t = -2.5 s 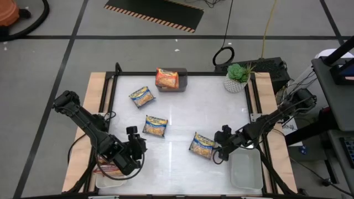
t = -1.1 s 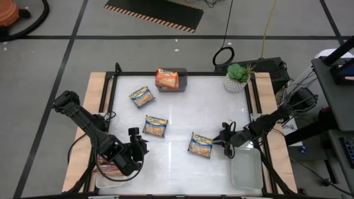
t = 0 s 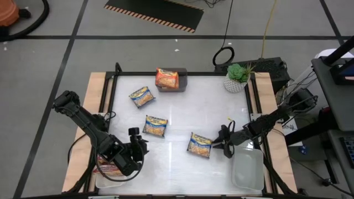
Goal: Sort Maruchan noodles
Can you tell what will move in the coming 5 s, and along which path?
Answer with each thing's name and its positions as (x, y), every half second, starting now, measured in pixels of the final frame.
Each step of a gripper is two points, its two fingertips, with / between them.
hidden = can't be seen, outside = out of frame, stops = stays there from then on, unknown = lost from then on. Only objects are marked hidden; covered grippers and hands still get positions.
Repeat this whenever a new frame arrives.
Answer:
blue noodle packet: (200, 145) (200, 145) (199, 145) (196, 148) (193, 150) (191, 151) (191, 154) (194, 154) (195, 151) (196, 147) (197, 147)
robot's left gripper: (149, 141)/(149, 150) (149, 141)/(149, 150) (152, 139)/(152, 148) (152, 139)/(152, 148) (154, 134)/(155, 143) (163, 135)/(165, 144) (173, 149)/(171, 159) (184, 146)/(184, 161) (191, 143)/(193, 159) (194, 141)/(195, 150) (194, 145)/(195, 151)
robot's right gripper: (213, 147)/(213, 143) (212, 143)/(212, 136) (210, 144)/(210, 138) (207, 146)/(207, 145) (202, 148)/(202, 148) (197, 148)/(197, 148) (200, 148)/(200, 148) (203, 149)/(203, 149) (204, 145)/(204, 145) (206, 144)/(206, 144) (209, 145)/(209, 144)

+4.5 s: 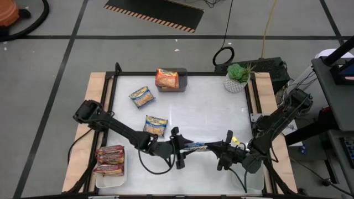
blue noodle packet: (196, 147) (197, 147) (193, 148) (195, 147) (195, 148) (195, 149) (194, 150) (193, 151) (204, 155) (215, 158) hidden
robot's left gripper: (194, 141)/(195, 150) (194, 145)/(195, 151) (194, 145)/(195, 151) (194, 145)/(194, 150) (194, 146)/(194, 152) (194, 148)/(194, 154) (194, 148)/(194, 154) (193, 148)/(193, 155) (187, 145)/(188, 160) (169, 135)/(170, 149) (168, 134)/(170, 148)
robot's right gripper: (206, 144)/(206, 144) (209, 145)/(209, 144) (209, 149)/(210, 143) (197, 159)/(198, 150) (198, 156)/(199, 147) (197, 154)/(199, 143) (196, 153)/(196, 145) (196, 153)/(196, 148) (201, 159)/(201, 155) (215, 162)/(216, 158) (241, 163)/(242, 159)

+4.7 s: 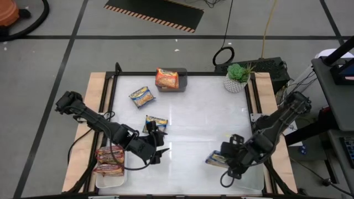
blue noodle packet: (219, 160) hidden hidden hidden (249, 152) stops
robot's right gripper: (225, 162)/(226, 158) (248, 163)/(249, 158) (255, 157)/(255, 153) (256, 156)/(256, 151) (257, 155)/(258, 149) (258, 151)/(260, 145) (259, 150)/(260, 143) (261, 155)/(263, 149) (260, 160)/(262, 154) (244, 179)/(243, 172) (221, 181)/(222, 175)

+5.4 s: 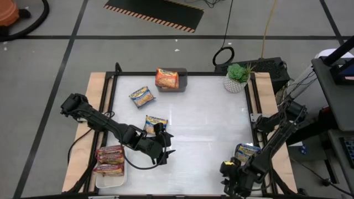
robot's left gripper: (174, 136)/(175, 150) (174, 136)/(175, 150) (168, 132)/(169, 145) (145, 123)/(151, 134) (137, 123)/(144, 132) (135, 123)/(142, 131) (144, 125)/(150, 134) (147, 134)/(152, 143) (148, 130)/(153, 140) (149, 132)/(151, 137) (151, 130)/(151, 131)
robot's right gripper: (222, 184)/(224, 178) (232, 187)/(234, 181) (208, 182)/(207, 174) (189, 165)/(187, 157) (189, 165)/(187, 158) stops

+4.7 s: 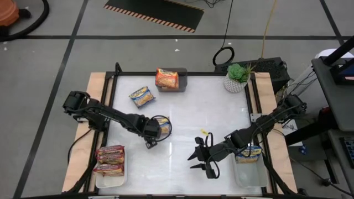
blue noodle packet: (159, 126) (162, 125) (169, 129) (163, 137) (169, 130) (170, 134) (170, 134) (170, 134) (171, 134) stops
robot's left gripper: (150, 132)/(151, 135) (151, 129)/(151, 130) (156, 127)/(156, 127) (159, 128)/(159, 128) (162, 122)/(162, 122) (164, 125)/(164, 125) (165, 124)/(165, 124) (165, 124)/(165, 124) (165, 124)/(165, 124) (165, 125)/(165, 125) (165, 128)/(165, 128)
robot's right gripper: (190, 168)/(188, 160) (189, 167)/(188, 160) (189, 161)/(188, 154) (187, 154)/(187, 147) (185, 149)/(186, 142) (183, 141)/(185, 135) (181, 143)/(183, 135) (180, 141)/(183, 130) (172, 141)/(176, 131) (172, 136)/(176, 128) (173, 134)/(175, 130)

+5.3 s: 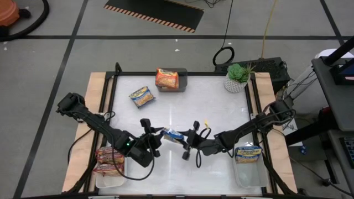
blue noodle packet: (174, 136) (176, 135) (181, 136) (187, 141) (199, 148) (217, 154) (228, 158) (234, 161) (240, 160) (246, 159) hidden
robot's left gripper: (165, 128)/(166, 132) (162, 128)/(165, 139) (154, 130)/(156, 142) (151, 132)/(153, 143) stops
robot's right gripper: (174, 135)/(175, 131) (178, 134)/(179, 131) (183, 138)/(184, 134) (185, 142)/(186, 138) (200, 148)/(201, 144) (220, 153)/(220, 148) (231, 156)/(232, 152) (236, 157)/(237, 153) (242, 158)/(243, 153) (250, 161)/(251, 157) (251, 160)/(251, 156)

